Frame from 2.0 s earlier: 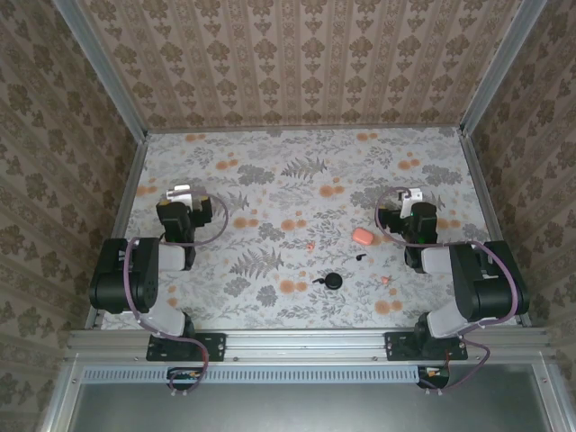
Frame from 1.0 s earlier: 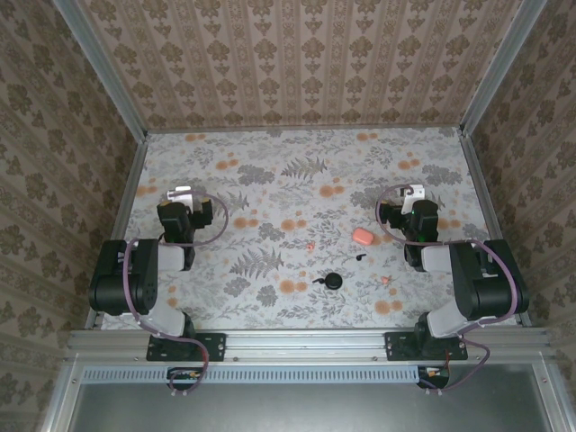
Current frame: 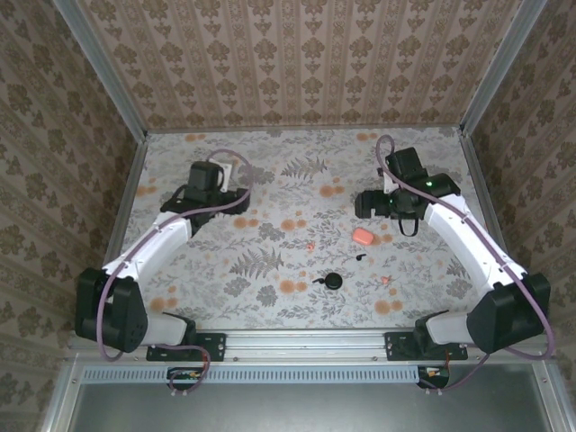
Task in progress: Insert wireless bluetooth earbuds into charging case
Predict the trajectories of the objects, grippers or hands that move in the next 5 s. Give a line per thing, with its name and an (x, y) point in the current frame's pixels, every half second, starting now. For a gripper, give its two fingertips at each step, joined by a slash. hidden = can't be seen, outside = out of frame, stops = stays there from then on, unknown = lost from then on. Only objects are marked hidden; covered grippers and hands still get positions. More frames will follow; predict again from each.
pink charging case: (363, 236) (363, 236) (363, 236) (363, 236) (359, 226) (328, 201) (316, 197) (316, 199) (316, 202) (317, 204) (321, 210)
robot's left gripper: (220, 189)/(246, 192) (232, 213)/(255, 213) (235, 213)/(257, 213) (236, 214)/(259, 213) (256, 208)/(273, 210) (291, 205)/(302, 215) (305, 199)/(315, 211) (308, 196)/(315, 205) (313, 197)/(317, 202) (318, 206)/(319, 211) (320, 211)/(321, 216)
robot's right gripper: (362, 208)/(393, 207) (355, 232)/(381, 239) (352, 231)/(374, 238) (354, 233)/(371, 239) (350, 221)/(366, 227) (321, 192)/(333, 199) (310, 189)/(319, 195) (306, 194)/(314, 199) (309, 193)/(320, 197) (337, 206)/(345, 195) (330, 221)/(331, 206)

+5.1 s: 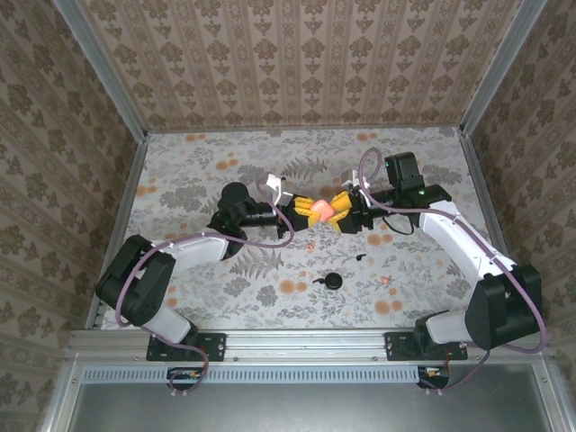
pink charging case: (321, 211) (321, 217) (321, 224) (317, 226) (314, 225) (315, 224) (315, 222) (316, 218) (295, 216) (283, 214) (271, 211)
robot's left gripper: (321, 211)/(321, 216) (320, 210)/(320, 220) (311, 209)/(314, 227) (312, 219)/(313, 236) (314, 222)/(315, 237) (315, 225)/(316, 231) (315, 223)/(316, 229) (314, 221)/(314, 227) (294, 220)/(296, 225) (271, 214)/(274, 217) (260, 212)/(264, 215)
robot's right gripper: (329, 221)/(329, 207) (330, 215)/(330, 212) (331, 224)/(331, 220) (326, 227)/(326, 223) (323, 225)/(323, 221) (323, 225)/(323, 221) (324, 224)/(325, 211) (329, 207)/(332, 195) (331, 199)/(339, 191) (309, 221)/(318, 215) (299, 233)/(308, 229)

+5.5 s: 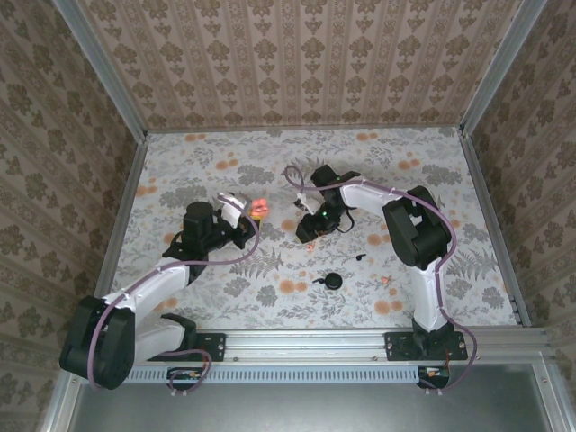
robot's right gripper: (300, 241)/(309, 237) (306, 250)/(315, 246) (311, 252)/(321, 247) (304, 243)/(315, 238) (305, 249)/(315, 245) (305, 255)/(315, 252) (299, 259)/(310, 256) (305, 241)/(318, 240) (301, 242)/(314, 242) (301, 246)/(313, 246) (301, 247)/(311, 246)

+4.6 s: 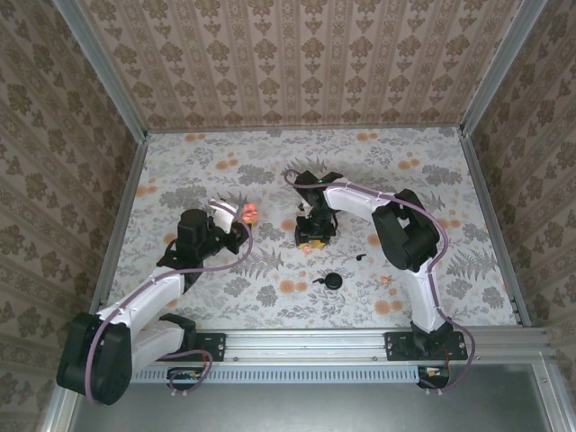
pink charging case: (249, 213) (257, 218) (265, 222) (274, 226) (284, 222) (291, 217) (291, 215) (290, 213) (290, 211) stops
robot's left gripper: (249, 217)/(253, 220) (249, 218)/(254, 221) (251, 221)/(255, 223) (273, 230)/(277, 233) (285, 228)/(288, 231) (293, 222)/(295, 226) (292, 218)/(295, 221) (292, 216)/(295, 219) stops
robot's right gripper: (301, 246)/(312, 246) (301, 247)/(311, 246) (303, 246)/(310, 246) (309, 239)/(316, 239) (309, 218)/(315, 219) (304, 205)/(310, 205) (296, 207)/(302, 207) (294, 204)/(299, 204) (292, 204)/(297, 204) stops

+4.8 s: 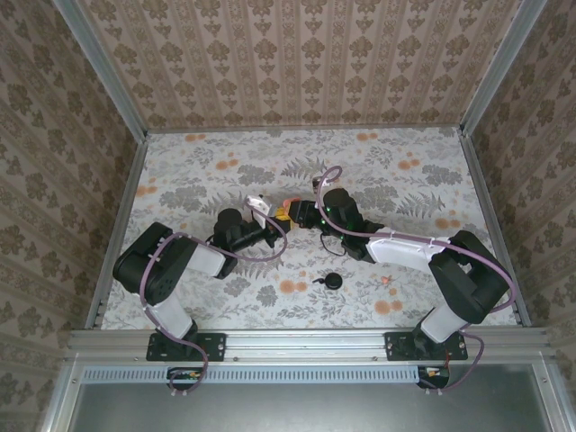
pink charging case: (291, 208) (291, 208) (291, 208) (295, 215) (298, 221) stops
pink earbud: (385, 280) (385, 280) (385, 280) (385, 280) (385, 280) (384, 279) (383, 278) (381, 277) (374, 269) (369, 261) (368, 260)
robot's left gripper: (293, 212)/(296, 216) (293, 212)/(296, 216) (293, 210)/(296, 214) (297, 217)/(299, 222) (298, 226)/(300, 232) stops
robot's right gripper: (289, 205)/(294, 205) (288, 205)/(296, 205) (294, 202)/(303, 202) (325, 202)/(334, 202) (346, 220)/(357, 221) (370, 249)/(384, 251) (378, 279)/(393, 284) (372, 279)/(386, 284) (363, 265)/(375, 271) (359, 249)/(372, 254) (357, 238)/(370, 240)

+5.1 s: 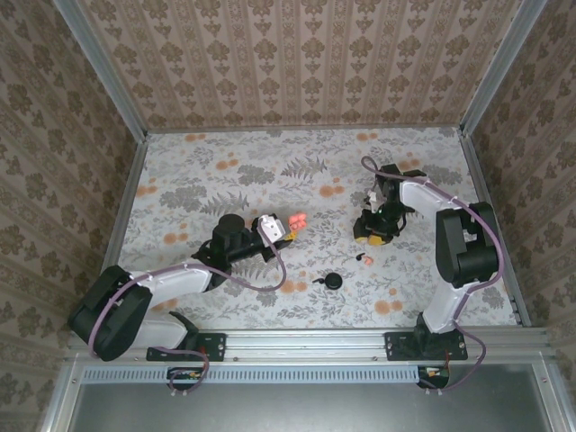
pink charging case: (297, 221) (297, 221) (297, 221) (297, 221) (297, 222) (297, 222) (297, 223) (300, 225) (306, 229) (309, 224) (311, 220)
pink earbud: (301, 223) (301, 223) (301, 223) (301, 223) (301, 224) (301, 224) (302, 224) (304, 227) (311, 232) (313, 227) (314, 222)
pink earbud: (368, 260) (368, 260) (365, 263) (363, 266) (363, 267) (363, 267) (362, 267) (361, 264) hidden hidden (320, 217)
robot's left gripper: (295, 226)/(297, 231) (294, 226)/(297, 231) (294, 226)/(297, 231) (294, 226)/(297, 231) (295, 227)/(297, 232) (295, 227)/(297, 232) (295, 227)/(297, 232) (298, 232)/(300, 237) (306, 232)/(308, 237) (309, 227)/(312, 232) (310, 225)/(312, 230)
robot's right gripper: (357, 239)/(370, 242) (355, 252)/(367, 254) (348, 256)/(360, 258) (348, 257)/(361, 259) (360, 262)/(374, 262) (357, 267)/(369, 266) (359, 267)/(367, 267) (356, 256)/(363, 257) (335, 216)/(341, 217) (323, 217)/(328, 217) (322, 213)/(327, 213)

